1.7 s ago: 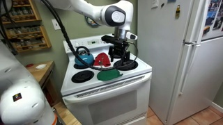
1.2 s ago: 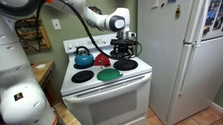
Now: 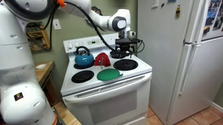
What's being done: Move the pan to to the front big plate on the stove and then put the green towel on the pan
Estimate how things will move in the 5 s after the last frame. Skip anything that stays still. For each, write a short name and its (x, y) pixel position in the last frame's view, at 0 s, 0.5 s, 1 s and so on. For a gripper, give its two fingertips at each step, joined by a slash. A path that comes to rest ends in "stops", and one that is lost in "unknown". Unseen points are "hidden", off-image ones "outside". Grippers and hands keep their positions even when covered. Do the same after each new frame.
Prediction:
gripper: (130, 58)/(120, 58) (131, 56)/(122, 57) (131, 56)/(123, 58) (132, 56)/(124, 58) (129, 55)/(121, 57) (129, 53)/(122, 57) (128, 56)/(121, 58) (128, 54)/(121, 56) (130, 53)/(125, 55) (133, 52)/(126, 54) (133, 52)/(126, 54)

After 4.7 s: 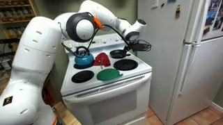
gripper: (133, 52)/(126, 54) (133, 52)/(125, 54) (130, 54)/(123, 56) (123, 57)/(118, 58) (122, 57)/(116, 58) (122, 57)/(116, 58) (122, 57)/(116, 58) (122, 57)/(116, 58) (122, 57)/(116, 58) (123, 53)/(116, 55) (125, 53)/(118, 56)

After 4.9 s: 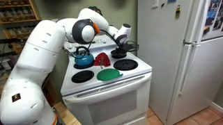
small black frying pan: (119, 53) (119, 53) (118, 53) (118, 53) (119, 54) (120, 54) (120, 55) (120, 55) (120, 56) (120, 56) (122, 57)
gripper: (124, 53)/(118, 55) (126, 53)/(119, 56) (125, 55)/(121, 56) (125, 56)/(123, 56) (125, 56)/(123, 56) (127, 57)/(125, 57) (127, 57)/(125, 58) (127, 58)/(125, 59) (128, 59)/(126, 60) (128, 59)/(126, 60) (131, 59)/(129, 60)

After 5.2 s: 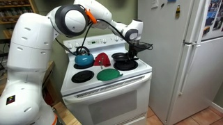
small black frying pan: (122, 57) (124, 59) (124, 61) stops
gripper: (132, 60)/(130, 61) (134, 62)/(132, 63) (136, 64)/(134, 65) (136, 65)/(134, 66) (136, 60)/(130, 63) (140, 56)/(132, 60) (140, 56)/(131, 60) (137, 58)/(126, 60) (136, 59)/(125, 61) (129, 67)/(117, 64) (127, 69)/(115, 65)

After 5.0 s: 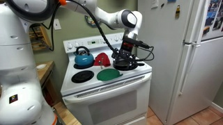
round green towel: (109, 75) (109, 75) (109, 75) (109, 75) (109, 75) (108, 75) (108, 75) (107, 74) (105, 70) (101, 66) (99, 63)
gripper: (127, 69)/(115, 65) (121, 75)/(109, 69) (119, 80)/(108, 75) (119, 81)/(109, 75) (114, 82)/(107, 76) (111, 81)/(107, 76) (113, 82)/(108, 76) (112, 80)/(111, 79) (109, 74)/(108, 74) (100, 61)/(99, 61) (99, 61)/(99, 60)

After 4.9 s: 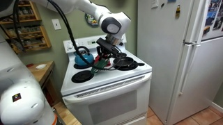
round green towel: (100, 65) (99, 58) (107, 53) (115, 53) (119, 55) (121, 58) (123, 61) stops
gripper: (100, 61)/(99, 61) (98, 54)/(98, 53) (106, 50)/(106, 50) (114, 50)/(114, 49) (119, 50)/(119, 50) (120, 54)/(120, 54) (125, 58)/(122, 56) (128, 62)/(122, 58) (130, 63)/(122, 58) stops

